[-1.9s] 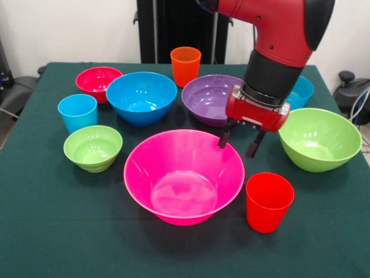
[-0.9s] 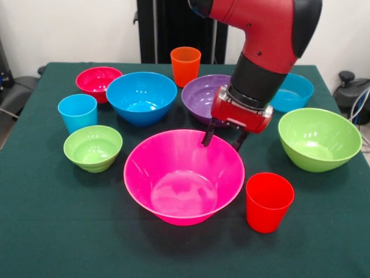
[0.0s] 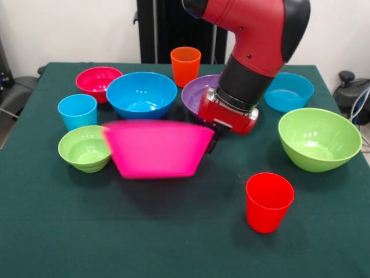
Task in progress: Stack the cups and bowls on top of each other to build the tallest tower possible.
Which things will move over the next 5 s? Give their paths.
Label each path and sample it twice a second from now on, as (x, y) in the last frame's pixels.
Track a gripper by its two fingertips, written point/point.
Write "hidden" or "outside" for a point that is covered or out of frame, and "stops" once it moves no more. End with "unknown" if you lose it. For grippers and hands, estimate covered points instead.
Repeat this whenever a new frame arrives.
large pink bowl: (158, 148) (153, 149) (149, 150) (148, 147) (156, 145) (173, 139) (196, 137) (224, 143) (248, 157) (262, 163) (266, 150)
robot gripper: (198, 147)/(208, 153) (195, 143)/(205, 149) (193, 140)/(202, 146) (195, 137)/(204, 144) (206, 133)/(215, 140) (225, 125)/(236, 134) (247, 122)/(258, 130) (271, 125)/(282, 134) (291, 137)/(302, 146) (301, 143)/(312, 152) (304, 131)/(315, 141)

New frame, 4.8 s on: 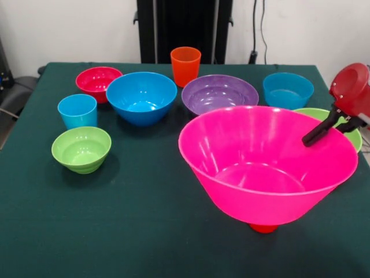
large pink bowl: (268, 163) (264, 130) (268, 136) (273, 150) (288, 152) (307, 151) (311, 149) (311, 151) (306, 155) (296, 154) (287, 145)
robot gripper: (305, 142)/(316, 152) (304, 115)/(314, 125) (308, 119)/(318, 129) (312, 131)/(323, 141) (325, 133)/(336, 143) (343, 130)/(353, 140) (347, 129)/(357, 139) (346, 131)/(356, 141) (342, 135)/(351, 145) (333, 135)/(343, 145) (326, 127)/(336, 137)

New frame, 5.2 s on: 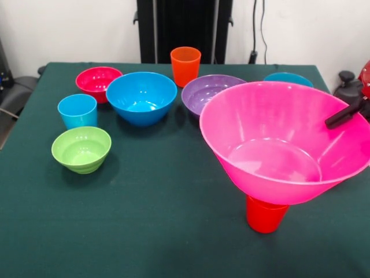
large pink bowl: (287, 141) (286, 143) (281, 153) (279, 161) (279, 164) (268, 179) (266, 185) (300, 208) (330, 240) (302, 275) hidden
red cup: (269, 202) (269, 202) (269, 202) (269, 202) (269, 202) hidden hidden hidden (267, 244) (251, 251) (226, 259)
robot gripper: (327, 125)/(336, 134) (325, 125)/(335, 135) (320, 135)/(330, 145) (316, 144)/(326, 152) (317, 144)/(327, 154) (309, 140)/(333, 154) stops

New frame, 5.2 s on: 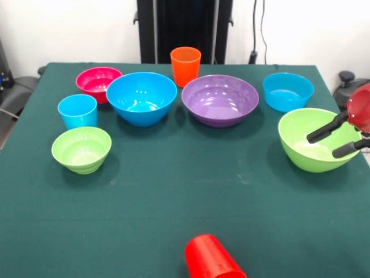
red cup: (214, 263) (198, 265) (191, 266) (193, 266) (197, 265) stops
robot gripper: (308, 140)/(334, 155) (310, 138)/(335, 153) (308, 140)/(334, 155) (288, 142)/(317, 159) (241, 127)/(272, 144) (160, 120)/(194, 129) (134, 116)/(165, 125) (127, 121)/(159, 129) (108, 130)/(139, 137) (92, 135)/(124, 141) (92, 139)/(124, 145)

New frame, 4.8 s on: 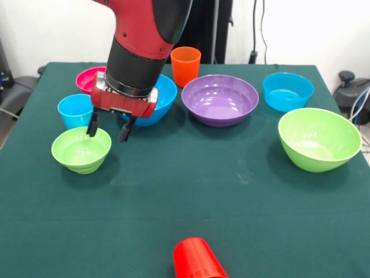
robot gripper: (90, 136)/(122, 141) (94, 142)/(126, 148) (101, 147)/(132, 152) (100, 153)/(131, 158) (93, 151)/(124, 156) (83, 143)/(114, 148) (90, 138)/(121, 143) (123, 141)/(155, 145) (171, 150)/(203, 150) (224, 154)/(256, 150) (273, 156)/(306, 150)

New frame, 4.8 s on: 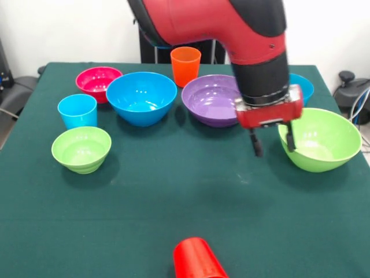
large green bowl: (320, 140) (320, 140) (320, 140) (320, 140) (320, 140) (307, 145) (292, 149) (284, 149) stops
robot gripper: (260, 156)/(292, 151) (305, 155)/(338, 147) (323, 153)/(355, 144) (324, 148)/(354, 140) (311, 150)/(340, 142) (279, 150)/(307, 144) (259, 151)/(287, 145) (254, 148)/(281, 143) (254, 138)/(282, 132) (254, 126)/(283, 120) (247, 122)/(276, 118)

